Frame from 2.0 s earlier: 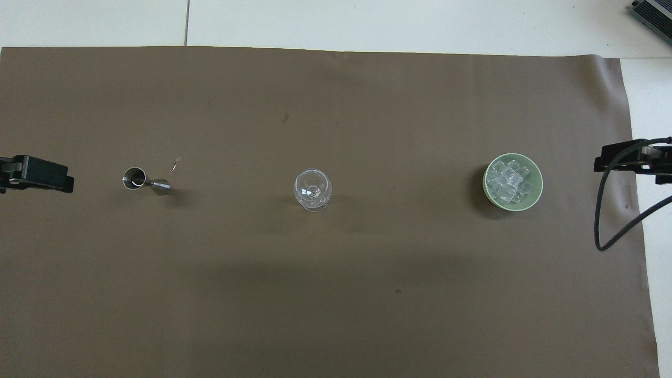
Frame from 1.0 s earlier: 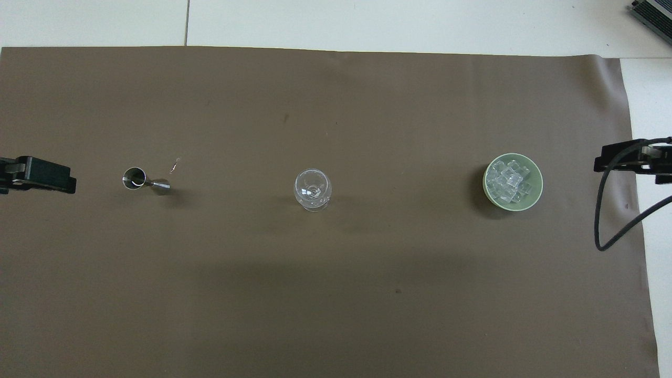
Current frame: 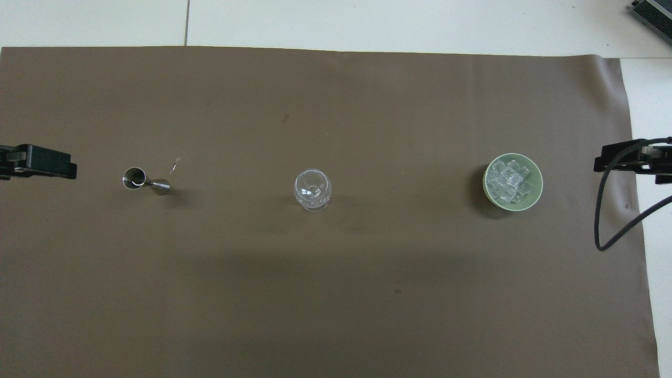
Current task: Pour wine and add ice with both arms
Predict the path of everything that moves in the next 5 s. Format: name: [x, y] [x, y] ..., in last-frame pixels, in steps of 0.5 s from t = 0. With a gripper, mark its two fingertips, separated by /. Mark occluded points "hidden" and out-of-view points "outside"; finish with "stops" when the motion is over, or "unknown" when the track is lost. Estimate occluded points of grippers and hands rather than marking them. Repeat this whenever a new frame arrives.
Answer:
robot's left gripper: [69, 170]/[7, 172] [74, 172]/[13, 173] [72, 172]/[11, 173] [71, 166]/[9, 168] [65, 157]/[2, 159] [70, 138]/[8, 139] [86, 129]/[28, 130] [109, 131]/[56, 131] [125, 123]/[77, 125] [93, 132]/[53, 145] [93, 145]/[61, 168]

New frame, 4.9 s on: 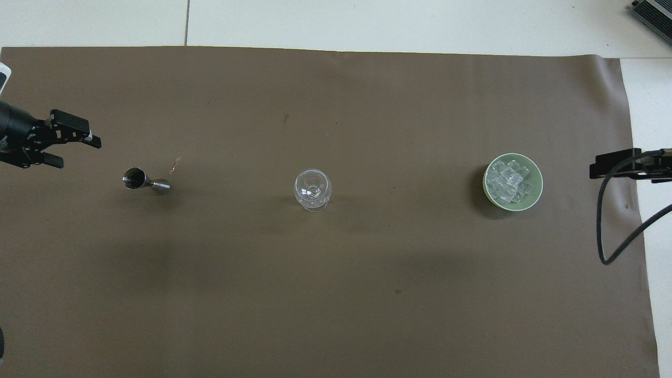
robot's left gripper: [97, 143]/[62, 162] [101, 153]/[79, 185] [107, 159]/[100, 198] [104, 155]/[104, 195] [110, 164]/[116, 202] [114, 163]/[123, 200] [123, 167]/[133, 203] [131, 169]/[142, 203] [141, 167]/[152, 201] [143, 166]/[154, 201] [145, 169]/[158, 203]

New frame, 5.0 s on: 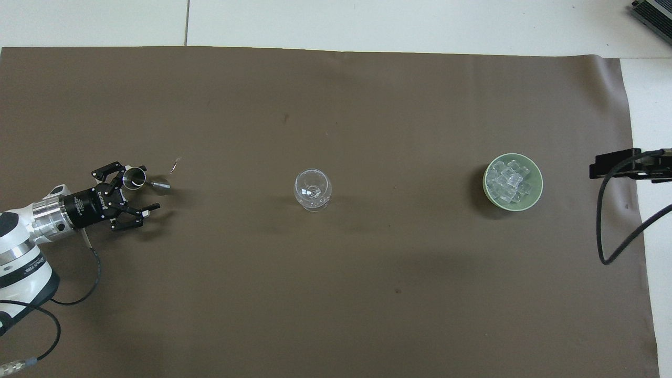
steel jigger: [147, 183] [147, 183] [147, 183] [145, 183] [143, 180] [149, 173] [168, 161] [178, 153] [212, 153] [257, 160] [275, 168]
robot's left gripper: [145, 169]/[158, 203] [144, 167]/[158, 201] [147, 171]/[157, 194] [153, 178]/[156, 185] [145, 175]/[149, 182] [155, 167]/[159, 175] [170, 156]/[174, 165] [180, 146]/[184, 155] [216, 148]/[220, 157] [257, 153]/[261, 163] [271, 161]/[274, 170]

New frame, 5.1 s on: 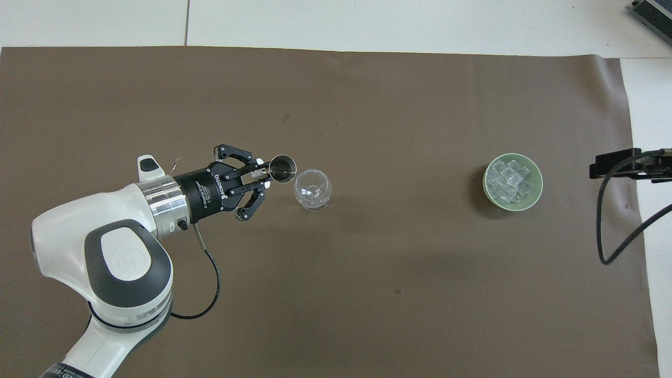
steel jigger: [277, 169] [280, 171] [283, 169] [283, 166] [282, 164] [281, 162] [281, 160] [282, 158] [285, 156] [285, 154] [287, 151]
robot's left gripper: [273, 161]/[276, 170] [274, 161]/[276, 171] [277, 158]/[279, 167] [279, 154]/[281, 164] [282, 155]/[283, 164] [278, 150]/[278, 159] [280, 150]/[279, 159] [280, 148]/[279, 156] [284, 145]/[282, 153] [288, 143]/[285, 151] [291, 141]/[287, 147]

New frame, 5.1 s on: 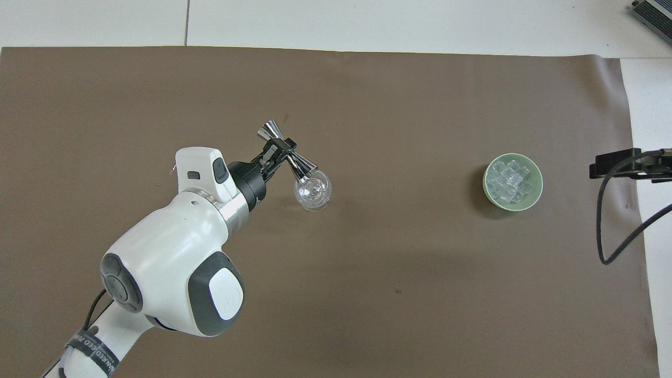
steel jigger: [288, 150] [290, 149] [294, 152] [295, 154] [291, 151] [277, 144] [256, 144] [228, 153] [203, 157] [175, 153] [138, 154]
robot's left gripper: [291, 141]/[287, 147] [294, 141]/[289, 146] [300, 145]/[293, 149] [302, 148]/[295, 152] [300, 142]/[292, 146] [289, 134]/[282, 139] [263, 134]/[258, 142] [228, 140]/[226, 149] [202, 146]/[202, 156] [179, 146]/[181, 156] [141, 149]/[145, 157]

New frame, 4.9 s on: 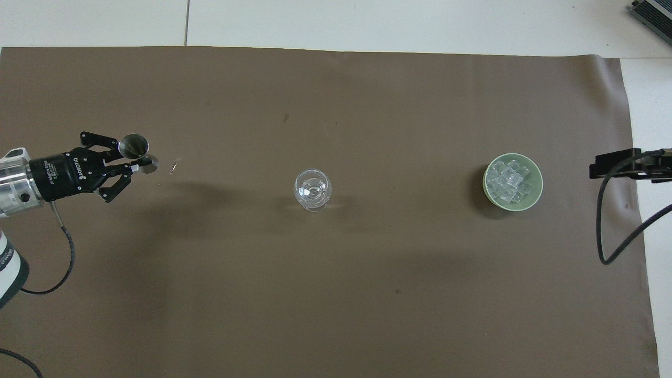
steel jigger: [140, 153] [129, 157] [125, 160] [135, 171] [139, 173] [143, 175] [145, 176] [146, 178] stops
robot's left gripper: [146, 148]/[149, 157] [128, 152]/[132, 159] [131, 156]/[135, 162] [141, 166]/[146, 173] [143, 167]/[148, 173] [149, 171]/[154, 177] [149, 171]/[154, 177] [150, 172]/[155, 178] [149, 173]/[154, 179] [147, 172]/[154, 180] [143, 169]/[156, 184]
robot's right gripper: [653, 175]/[595, 171] [653, 175]/[595, 171] [653, 175]/[595, 171] [653, 175]/[595, 171] [653, 175]/[595, 171] [653, 175]/[595, 171] [653, 186]/[594, 182] [622, 182]/[568, 179] [589, 181]/[540, 179] [566, 176]/[521, 177] [554, 170]/[512, 171]

